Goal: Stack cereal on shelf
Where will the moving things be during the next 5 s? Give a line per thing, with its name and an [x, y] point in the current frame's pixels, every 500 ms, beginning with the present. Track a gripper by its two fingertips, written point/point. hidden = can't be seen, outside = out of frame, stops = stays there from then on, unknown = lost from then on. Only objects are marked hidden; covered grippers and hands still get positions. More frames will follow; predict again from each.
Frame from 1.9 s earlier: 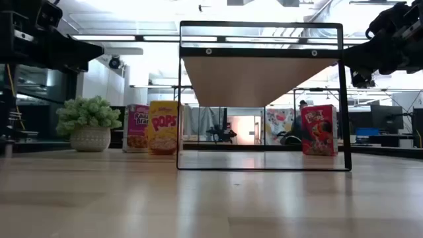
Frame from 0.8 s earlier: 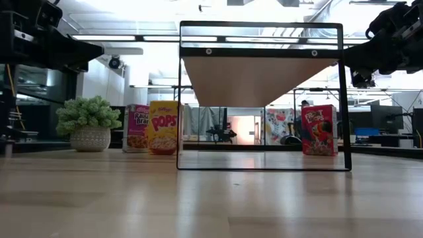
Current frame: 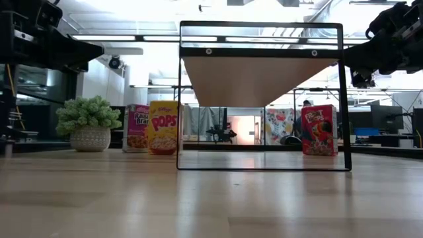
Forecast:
purple Raisin Bran cereal box: [137, 128] [137, 128] [137, 128] [137, 128] [137, 128] [137, 128] [137, 128] [137, 128] [137, 128] [137, 128] [148, 103]
robot's left gripper: [102, 52]/[101, 52] [102, 53]/[101, 53] [102, 53]/[102, 53] [102, 53]/[102, 53] [109, 42]/[108, 41] [137, 48]/[142, 46] [148, 89]/[157, 87] [142, 105]/[150, 104] [139, 116]/[147, 116] [137, 122]/[145, 122] [142, 108]/[146, 108]

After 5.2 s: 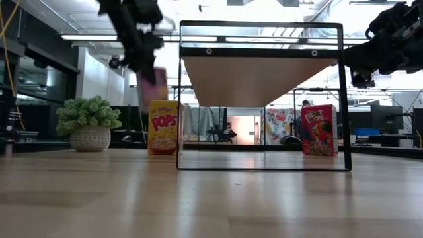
purple Raisin Bran cereal box: [153, 91] [189, 50] [204, 74] hidden hidden hidden hidden hidden hidden hidden hidden
robot's left gripper: [153, 81]/[156, 80] [188, 47]/[191, 44] [201, 68]/[205, 67] [207, 69]/[211, 67] [208, 69]/[214, 67] [204, 60]/[210, 57] [194, 58]/[199, 57] [197, 83]/[197, 83] [203, 93]/[203, 93] [207, 93]/[207, 93] [195, 84]/[195, 84]

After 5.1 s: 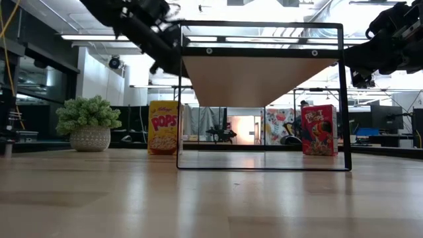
robot's left gripper: [192, 76]/[192, 76] [177, 34]/[177, 34] [168, 19]/[168, 19] stops
robot's right gripper: [333, 55]/[333, 56] [333, 55]/[333, 55] [328, 16]/[328, 16] [261, 60]/[261, 61] [224, 88]/[224, 88] [225, 90]/[225, 90] [224, 87]/[224, 87] [224, 84]/[224, 84] [224, 87]/[224, 87] [222, 85]/[222, 85] [219, 90]/[219, 91]

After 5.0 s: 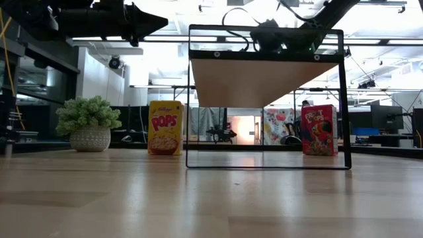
robot's left gripper: [168, 22]/[168, 22] [168, 31]/[168, 31] [163, 47]/[163, 47] [159, 51]/[159, 51] [158, 52]/[158, 52] [159, 52]/[159, 52] [159, 52]/[159, 52] [158, 53]/[158, 53] [154, 25]/[154, 24] [155, 25]/[155, 18] [155, 27]/[155, 19]
robot's right gripper: [219, 90]/[219, 91] [225, 87]/[225, 87] [224, 87]/[224, 87] [220, 84]/[220, 84] [221, 85]/[221, 85] [221, 85]/[221, 85] [219, 85]/[219, 86] [227, 80]/[227, 80] [269, 57]/[269, 57] [287, 47]/[289, 49] [304, 87]/[315, 91]

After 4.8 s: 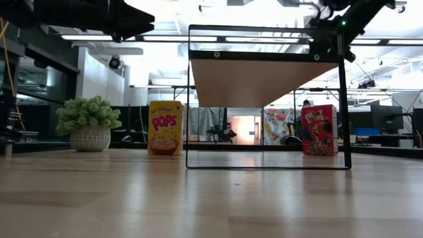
red Froot Loops cereal box: [320, 130] [320, 130] [319, 130] [320, 130] [321, 130] [321, 130] [321, 130] [322, 126] [291, 73] [261, 45] [239, 54]
robot's right gripper: [301, 74]/[311, 79] [306, 106]/[317, 106] [308, 111]/[317, 112] [306, 106]/[315, 107] [313, 113]/[322, 113] [315, 123]/[324, 123] [316, 122]/[323, 122] [318, 117]/[321, 117] [303, 57]/[307, 60] [254, 24]/[257, 29] [225, 44]/[229, 47]

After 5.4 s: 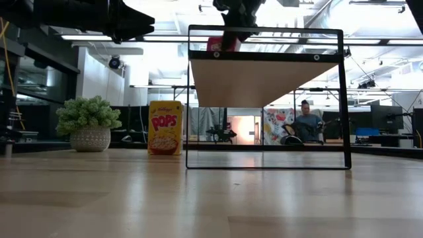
robot's left gripper: [155, 28]/[155, 21] [155, 29]/[155, 22] [155, 29]/[155, 22] [155, 30]/[155, 23] [154, 30]/[155, 23] [154, 30]/[155, 24] [154, 34]/[154, 28] [155, 29]/[155, 22] [175, 46]/[176, 44] [201, 74]/[201, 74] [203, 75]/[203, 75]
robot's right gripper: [223, 49]/[227, 52] [221, 49]/[225, 52] [218, 47]/[224, 52] [214, 43]/[220, 48] [217, 36]/[221, 42] [227, 30]/[232, 35] [259, 69]/[261, 70] [244, 82]/[244, 82] [237, 79]/[237, 79] [233, 74]/[233, 74] [231, 72]/[231, 72]

